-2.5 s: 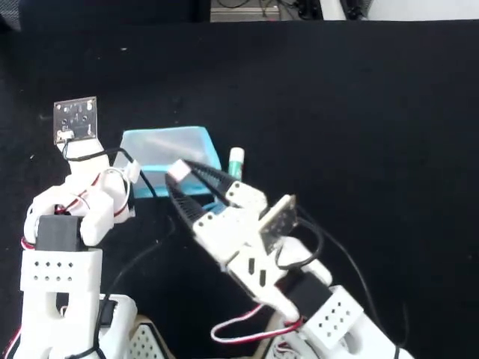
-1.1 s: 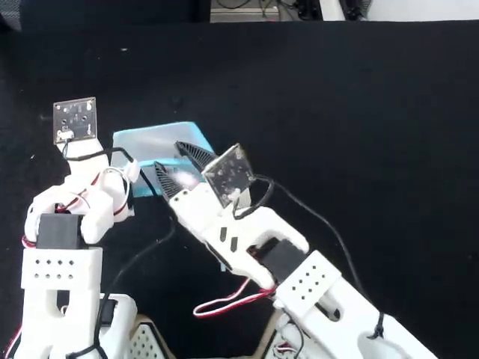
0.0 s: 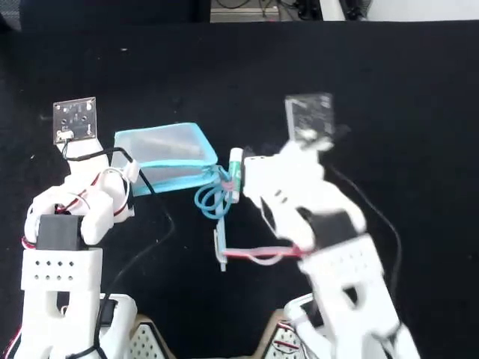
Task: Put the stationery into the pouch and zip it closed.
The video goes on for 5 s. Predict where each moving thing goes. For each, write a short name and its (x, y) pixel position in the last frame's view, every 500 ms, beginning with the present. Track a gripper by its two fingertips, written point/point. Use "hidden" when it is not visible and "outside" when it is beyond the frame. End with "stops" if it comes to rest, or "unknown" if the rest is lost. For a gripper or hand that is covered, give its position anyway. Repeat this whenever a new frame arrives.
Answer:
green and white glue stick: (234, 175) (234, 175) (234, 175) (238, 177) (282, 193) (299, 201) (308, 206) (308, 207) (298, 205) (272, 198) (247, 191)
right gripper: (245, 156)/(261, 150) (235, 164)/(256, 162) (229, 168)/(251, 170) (232, 166)/(250, 169) (273, 181)/(289, 180) (288, 190)/(304, 185) (295, 197)/(310, 189) (294, 199)/(310, 192) (284, 199)/(300, 190) (258, 197)/(275, 181) (232, 194)/(251, 173)

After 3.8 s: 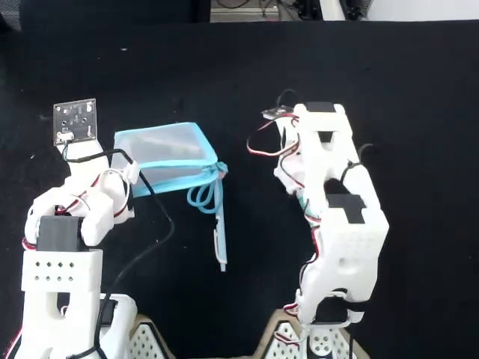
green and white glue stick: (308, 208) (282, 201) (257, 193) (232, 186) (179, 199) (180, 190) (186, 179) (186, 168) (183, 171) (179, 173) (177, 165)
right gripper: (294, 200)/(310, 193) (268, 198)/(285, 184) (242, 195)/(260, 176) (216, 193)/(236, 168) (164, 206)/(182, 185) (167, 195)/(183, 176) (171, 182)/(188, 164) (169, 168)/(188, 151) (166, 173)/(183, 154) (162, 174)/(179, 156) (161, 165)/(179, 148)

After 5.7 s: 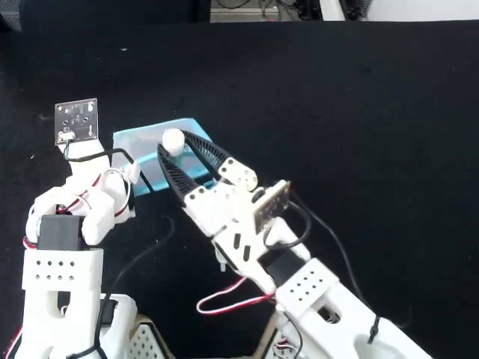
green and white glue stick: (174, 148) (177, 152) (211, 168) (264, 172) (290, 180) (291, 192) (290, 199) (290, 199) (289, 199) (284, 195) (264, 174)
right gripper: (159, 144)/(180, 129) (159, 143)/(180, 128) (193, 160)/(213, 148) (251, 166)/(270, 160) (281, 174)/(298, 171) (282, 184)/(300, 181) (280, 187)/(301, 185) (279, 185)/(302, 183) (278, 185)/(299, 183) (274, 181)/(290, 177) (250, 156)/(268, 151)

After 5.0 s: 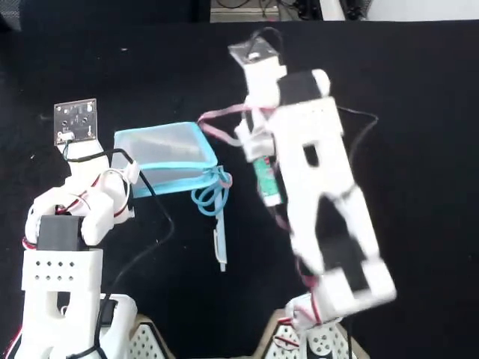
green and white glue stick: (264, 174) (228, 174) (189, 185) (186, 183) (184, 181) (178, 178) (160, 169) (155, 149) (155, 149) (155, 149) (151, 149)
right gripper: (250, 156)/(268, 151) (214, 176)/(236, 162) (171, 188)/(189, 168) (171, 186)/(188, 167) (170, 185)/(187, 166) (165, 182)/(182, 164) (150, 178)/(166, 159) (176, 169)/(198, 146) (247, 142)/(266, 133) (268, 154)/(287, 151) (247, 169)/(266, 168)

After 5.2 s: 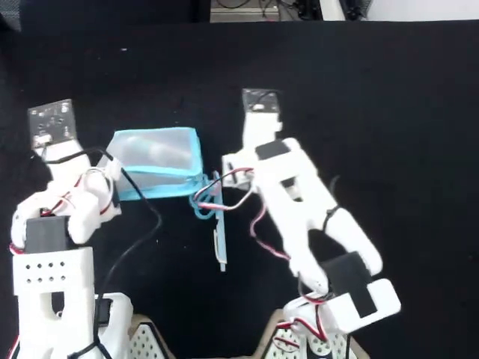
light blue pen: (220, 219) (220, 219) (220, 219) (254, 203) (316, 203) (338, 198) (343, 197) (344, 197) hidden hidden hidden
left gripper: (104, 184)/(109, 181) (94, 185)/(99, 182) (94, 185)/(99, 182) (94, 185)/(99, 182) (97, 185)/(101, 182) stops
right gripper: (228, 176)/(247, 174) (207, 181)/(227, 180) (213, 182)/(223, 182) (252, 169)/(262, 169) (296, 175)/(304, 171) (308, 177)/(315, 170) (310, 178)/(319, 169) (312, 180)/(324, 168) (314, 177)/(329, 165) (311, 178)/(324, 167) (305, 180)/(316, 171)

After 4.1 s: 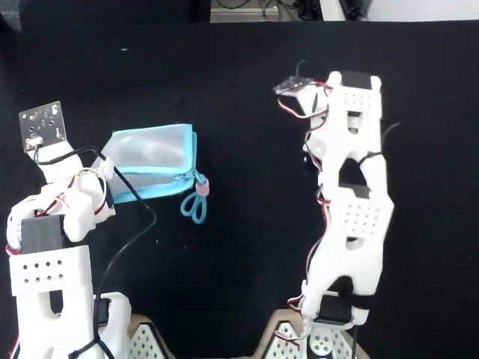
light blue pen: hidden hidden hidden (323, 205) (280, 190) (238, 175) (200, 180) (181, 195) (175, 187) (165, 185) (154, 184)
right gripper: (315, 177)/(330, 165) (309, 178)/(322, 168) (304, 180)/(314, 172) (298, 182)/(306, 175) (260, 174)/(271, 166) (222, 166)/(235, 157) (190, 175)/(205, 163) (179, 192)/(192, 177) (177, 189)/(189, 175) (162, 191)/(173, 178) (144, 188)/(172, 158)

